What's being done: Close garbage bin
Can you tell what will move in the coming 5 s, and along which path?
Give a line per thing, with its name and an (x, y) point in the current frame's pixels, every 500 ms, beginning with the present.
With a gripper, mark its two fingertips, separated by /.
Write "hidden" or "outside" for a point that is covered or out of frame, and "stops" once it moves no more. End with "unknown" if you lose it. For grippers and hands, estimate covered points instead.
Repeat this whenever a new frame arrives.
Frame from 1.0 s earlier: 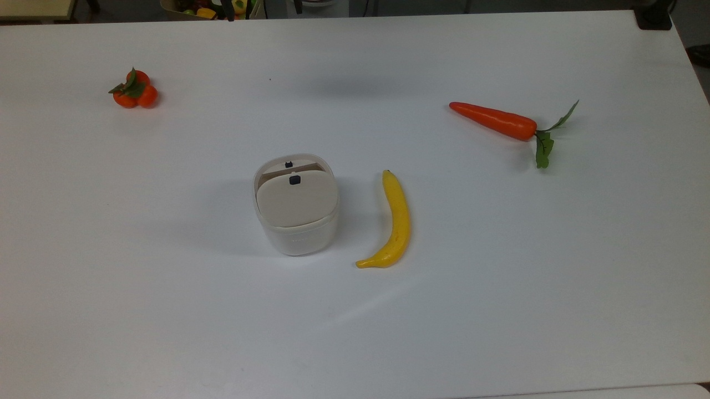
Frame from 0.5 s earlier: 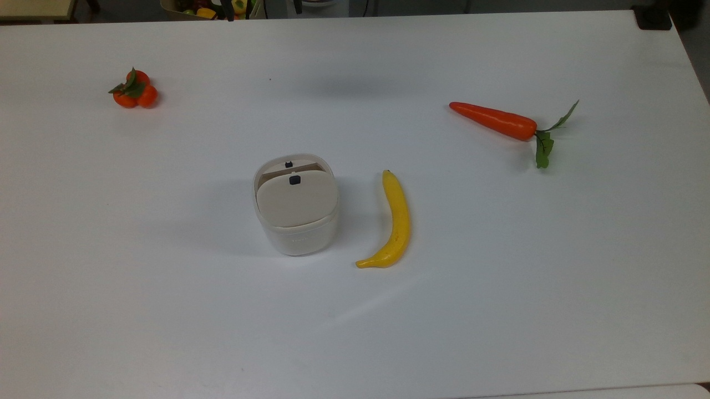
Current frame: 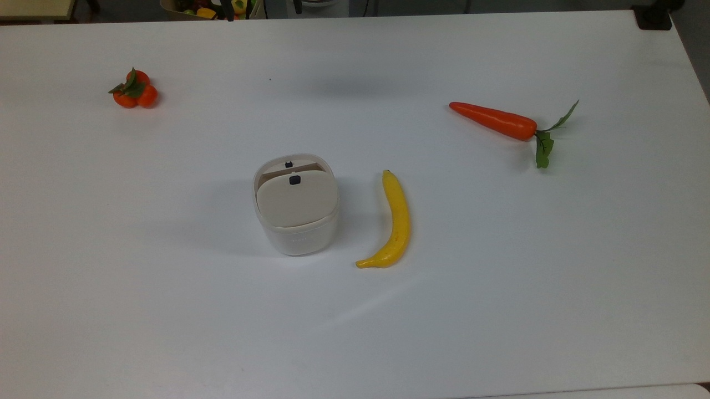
gripper: (235, 18)/(297, 11) (235, 19)/(296, 12) (244, 24)/(281, 18) (258, 26)/(266, 25) (260, 39)/(261, 39) (253, 66)/(253, 66) (245, 106)/(245, 106) (256, 145)/(257, 145) (268, 180)/(269, 180) (279, 196)/(280, 196) (286, 197)/(286, 197)

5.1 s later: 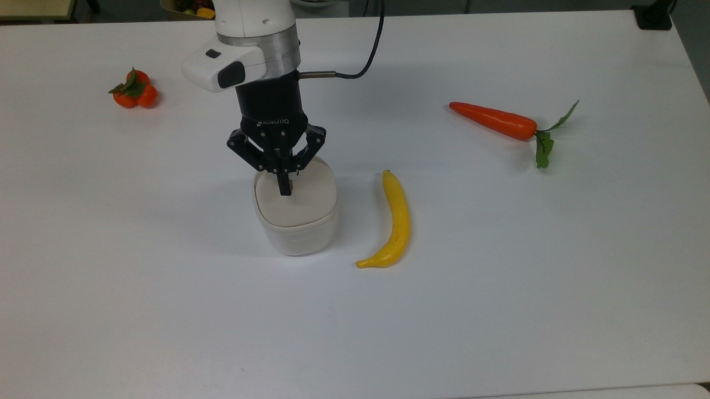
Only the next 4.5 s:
gripper: (288, 193)/(288, 193) (291, 172)/(291, 172) (288, 171)/(288, 171) (288, 170)/(288, 170) (288, 170)/(288, 170) (283, 161)/(284, 161) (256, 91)/(295, 89) (246, 15)/(306, 16) (264, 13)/(327, 11) (274, 15)/(337, 11)

